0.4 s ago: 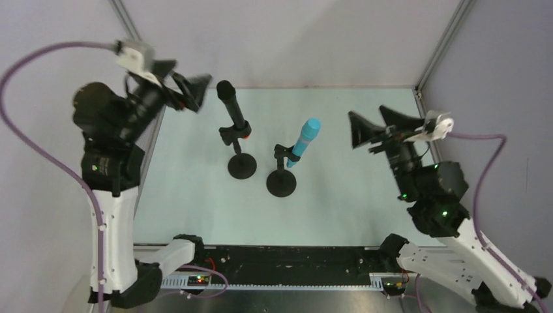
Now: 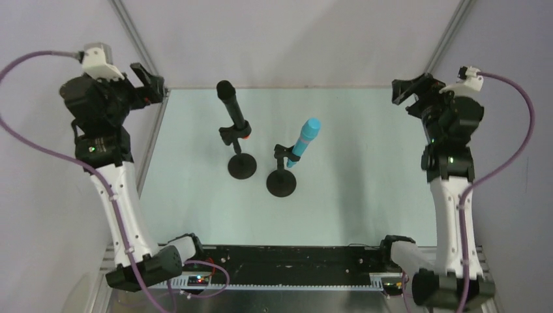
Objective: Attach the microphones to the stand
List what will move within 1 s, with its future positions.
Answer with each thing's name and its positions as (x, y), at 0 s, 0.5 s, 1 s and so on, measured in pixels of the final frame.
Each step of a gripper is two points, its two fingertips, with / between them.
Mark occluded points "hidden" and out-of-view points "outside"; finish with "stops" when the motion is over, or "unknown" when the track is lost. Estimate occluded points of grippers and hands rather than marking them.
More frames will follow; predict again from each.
robot's left gripper: (131, 82)/(161, 77) (169, 150)/(191, 143) (189, 158)/(212, 157)
robot's right gripper: (395, 81)/(418, 91) (382, 146)/(406, 156) (381, 160)/(403, 171)

